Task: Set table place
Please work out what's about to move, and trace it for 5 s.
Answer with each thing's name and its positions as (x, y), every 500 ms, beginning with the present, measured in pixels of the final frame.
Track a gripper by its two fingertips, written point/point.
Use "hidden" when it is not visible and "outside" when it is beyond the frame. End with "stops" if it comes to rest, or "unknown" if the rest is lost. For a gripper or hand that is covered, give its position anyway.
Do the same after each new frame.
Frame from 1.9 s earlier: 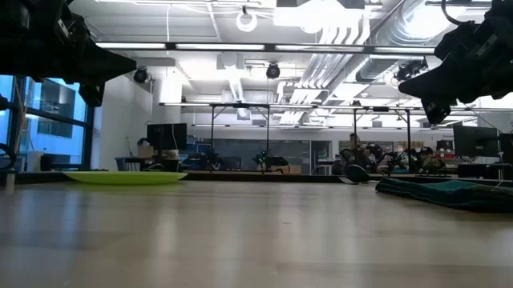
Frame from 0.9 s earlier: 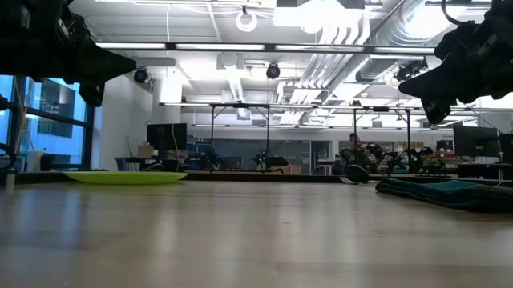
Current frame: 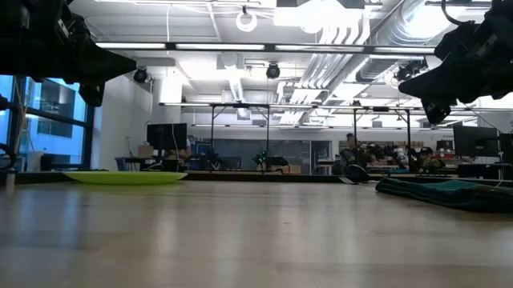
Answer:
robot's left gripper: (140, 67)/(140, 67) (140, 67)/(140, 67) (140, 67)/(140, 67) (140, 65)/(139, 65) (139, 67)/(139, 67) (139, 67)/(139, 67) (135, 65)/(135, 65) (141, 75)/(136, 58) (140, 60)/(134, 39) (156, 8)/outside outside

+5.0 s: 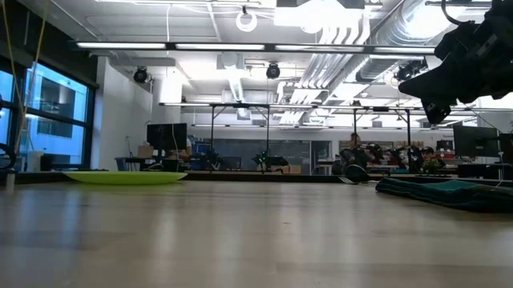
robot's right gripper: (400, 91)/(400, 91) (400, 91)/(400, 91) (400, 91)/(400, 91) (400, 90)/(400, 90) (398, 83)/(398, 83) (396, 18)/(396, 18) outside outside outside outside/(353, 1) outside/(353, 7)

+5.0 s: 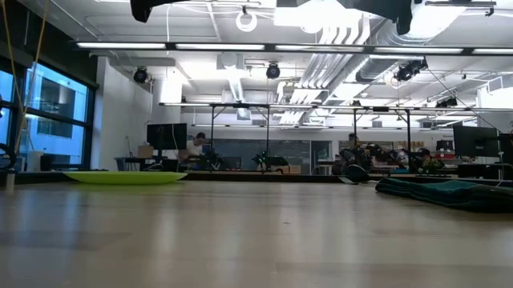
lime green plate: (125, 177) (125, 177) (125, 177) (125, 177) (125, 177) (125, 177) (125, 177) (124, 174) (141, 161) (215, 108) (256, 84)
robot's left gripper: outside outside outside (186, 8)/outside (192, 43)/(201, 32) (148, 135)/(154, 144) (132, 171)/(138, 181) (134, 177)/(135, 179) (151, 157)/(151, 157) (203, 72)/(203, 72) (214, 61)/(214, 61)
robot's right gripper: outside/(353, 7) outside/(353, 7) outside/(357, 7) (357, 1)/(360, 23) (357, 4)/(361, 25) (356, 5)/(360, 27) (354, 9)/(359, 30) stops

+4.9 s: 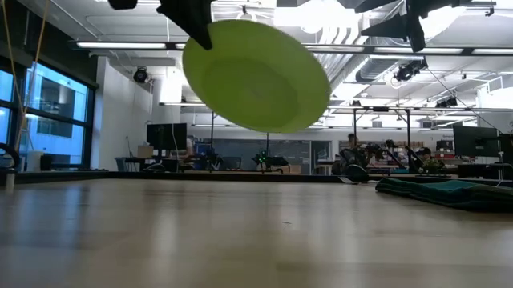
lime green plate: (256, 76) (256, 118) (256, 150) (253, 174) (252, 188) stops
robot's left gripper: (217, 53)/(217, 53) (201, 104)/(200, 104) (195, 147)/(194, 147) (201, 157)/(184, 161) (182, 128)/(163, 128) (215, 15)/(217, 0) outside outside outside outside (132, 31)/(116, 7)
robot's right gripper: (355, 13)/(361, 33) (355, 13)/(361, 33) (354, 13)/(361, 33) (354, 13)/(361, 33) (354, 13)/(361, 33) (354, 12)/(360, 33) outside/(355, 15) outside outside stops

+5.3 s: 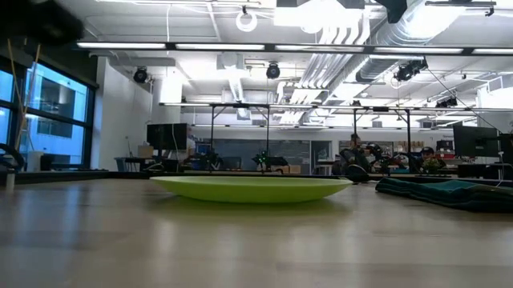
white bowl: hidden hidden hidden hidden (167, 6) (263, 2) hidden hidden (259, 23) (262, 98) (262, 146)
robot's left gripper: (3, 66)/outside outside outside outside (198, 13)/(198, 12) (257, 4)/(257, 4) outside (261, 2)/(261, 2) (244, 43)/(244, 43) (245, 105)/(245, 105) (242, 137)/(242, 137)

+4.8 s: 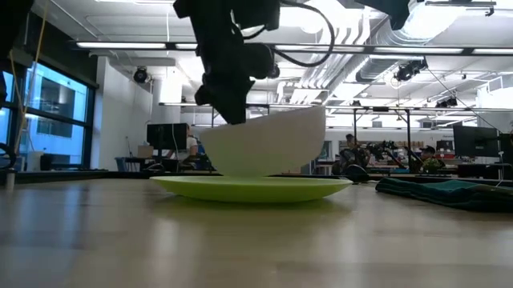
white bowl: (264, 143) (260, 150) (256, 156) (252, 162) stops
robot's left gripper: (246, 132)/(246, 132) (242, 138)/(242, 138) (242, 137)/(244, 137) (238, 131)/(244, 130) outside outside outside outside outside stops
robot's right gripper: outside outside outside outside outside outside outside outside outside/(352, 13) (362, 93)/(377, 96) (372, 160)/(387, 160)

